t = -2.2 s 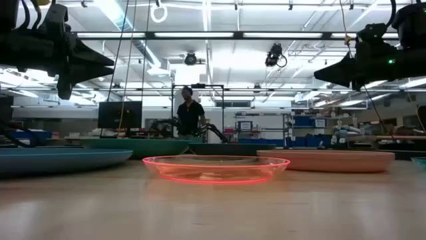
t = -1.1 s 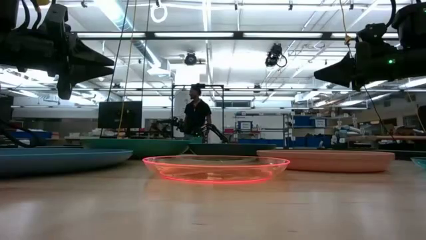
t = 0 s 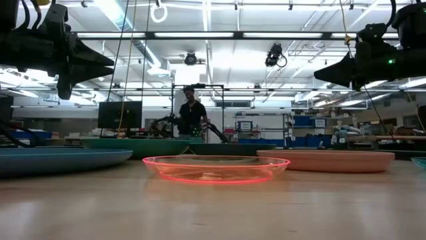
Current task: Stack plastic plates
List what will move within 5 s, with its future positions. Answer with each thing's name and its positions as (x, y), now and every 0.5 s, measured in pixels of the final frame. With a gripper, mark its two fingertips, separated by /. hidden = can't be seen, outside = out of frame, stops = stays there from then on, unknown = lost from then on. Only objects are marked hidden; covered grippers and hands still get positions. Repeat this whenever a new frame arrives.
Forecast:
robot's left gripper: (113, 71)/(113, 64) (113, 71)/(113, 64) (114, 50)/(114, 42) (115, 41)/(113, 32) (110, 12)/(104, 2) (123, 19)/(120, 9) (112, 29)/(107, 18) (103, 33)/(96, 24) (99, 52)/(95, 46) (95, 58)/(91, 52) (96, 57)/(92, 50)
robot's right gripper: (314, 75)/(314, 77) (314, 75)/(314, 77) (313, 75)/(314, 77) (314, 57)/(314, 63) (307, 43)/(306, 51) (277, 49)/(277, 56) (235, 57)/(236, 63) (193, 69)/(195, 73) (157, 91)/(160, 91) (148, 114)/(149, 111) (154, 127)/(154, 122)

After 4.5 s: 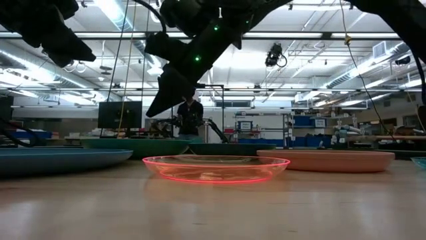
green plastic plate: (136, 148) (136, 148) (136, 148) (144, 147) (157, 146) (145, 127) (151, 121) (155, 109) (151, 95) (142, 92) (128, 93)
dark teal plastic plate: (232, 149) (232, 149) (232, 149) (237, 150) (244, 150) stops
robot's left gripper: (95, 58)/(91, 52) (96, 57)/(92, 50) (96, 57)/(92, 50) (96, 57)/(92, 50) (96, 57)/(92, 50) (105, 36)/(101, 28) (107, 58)/(103, 52) (108, 76)/(98, 76) (110, 88)/(96, 92) (102, 96)/(94, 99) (95, 98)/(92, 99)
robot's right gripper: (148, 114)/(149, 111) (154, 127)/(154, 122) (164, 137)/(161, 130) (170, 149)/(167, 144) (171, 151)/(170, 149) (159, 131)/(158, 130) (165, 113)/(164, 112) (175, 97)/(174, 96) (168, 82)/(167, 82) (167, 77)/(166, 77) (170, 74)/(164, 71)

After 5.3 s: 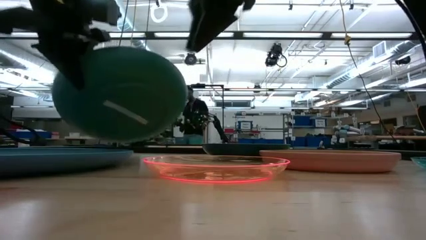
green plastic plate: (120, 94) (85, 101) (50, 107) (35, 129) (35, 142) (35, 142) (33, 142) (32, 142) stops
opaque salmon plastic plate: (331, 161) (331, 161) (331, 161) (331, 161) (331, 161) (331, 161) (331, 161) (331, 161) (331, 161) (331, 161) (345, 162)
robot's left gripper: (85, 87)/(81, 88) (20, 64)/(14, 63) outside outside (12, 85)/outside (26, 118)/outside (13, 149)/outside outside (47, 121)/(25, 123) (43, 123)/(22, 123) (36, 124)/(14, 123)
robot's right gripper: (196, 50)/(190, 50) (219, 55)/(218, 55) (235, 65)/(234, 65) (233, 63)/(233, 64) (229, 60)/(229, 62) (230, 78)/(227, 77) (236, 92)/(233, 87) (240, 120)/(238, 114) (238, 126)/(236, 120) (246, 150)/(244, 143) (257, 160)/(255, 154)

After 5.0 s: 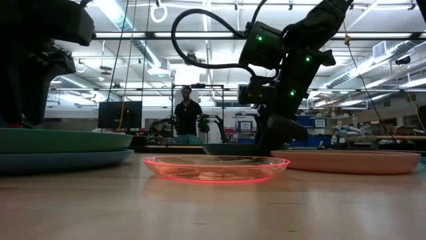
dark teal plastic plate: (246, 150) (245, 147) (227, 127) (214, 117) (204, 110) (197, 105) (188, 104) (169, 88) (99, 64) (41, 66) (18, 96)
robot's left gripper: (36, 124)/(14, 123) (46, 119)/(22, 115) (66, 90)/(43, 84) (137, 77)/(124, 75) (170, 86)/(153, 95) (168, 100)/(155, 106) (157, 100)/(153, 101) (140, 91)/(137, 92) (65, 47)/(60, 47) outside outside
robot's right gripper: (257, 160)/(255, 154) (250, 151)/(250, 150) (235, 124)/(234, 124) (221, 101)/(220, 101) (216, 94)/(215, 94) (215, 94)/(214, 94) (207, 86)/(205, 85) (211, 37)/(203, 41) (250, 31)/(245, 37) (237, 38)/(233, 42) (230, 39)/(225, 45)

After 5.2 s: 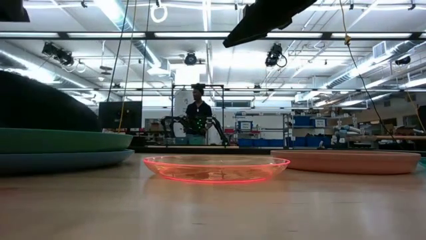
opaque salmon plastic plate: (345, 162) (345, 162) (345, 162) (345, 162) (345, 162) (345, 162) (341, 162) (337, 161) (332, 161) (311, 133) (282, 108)
robot's left gripper: outside outside outside (95, 46)/(74, 45) (169, 56)/(155, 56) (183, 67)/(172, 69) (228, 72)/(217, 72) (201, 97)/(190, 98) (210, 86)/(202, 86) (253, 70)/(250, 75) (255, 93)/(241, 107)
robot's right gripper: (230, 39)/(225, 45) (231, 38)/(225, 45) (231, 41)/(227, 50) (254, 72)/(250, 78) (299, 92)/(292, 95) (396, 121)/(371, 121) (417, 127)/(384, 125) (416, 161)/(385, 152) (390, 167)/(379, 162) (348, 137)/(345, 136) (311, 105)/(309, 104)

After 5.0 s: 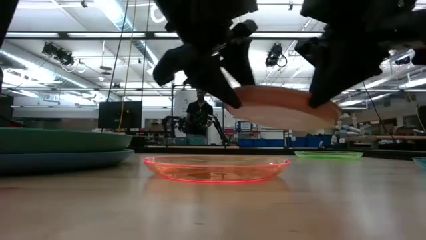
opaque salmon plastic plate: (282, 108) (266, 96) (263, 102) (225, 82) (152, 65) (58, 65) (17, 76) (17, 94) hidden hidden hidden
robot's left gripper: (255, 93)/(241, 107) (249, 93)/(241, 102) (245, 96)/(240, 101) (218, 81)/(214, 86) (141, 60)/(137, 63) (34, 59)/(25, 61) (9, 66)/(0, 69) (15, 84)/(2, 89) outside (3, 77)/outside (129, 73)/(114, 70)
robot's right gripper: (311, 105)/(309, 104) (291, 84)/(289, 84) (290, 52)/(281, 58) (304, 55)/(291, 62) (289, 58)/(283, 62) (257, 57)/(256, 59) (249, 60)/(247, 65) (251, 62)/(249, 68) (253, 60)/(250, 67) (258, 94)/(252, 98) (270, 105)/(260, 109)

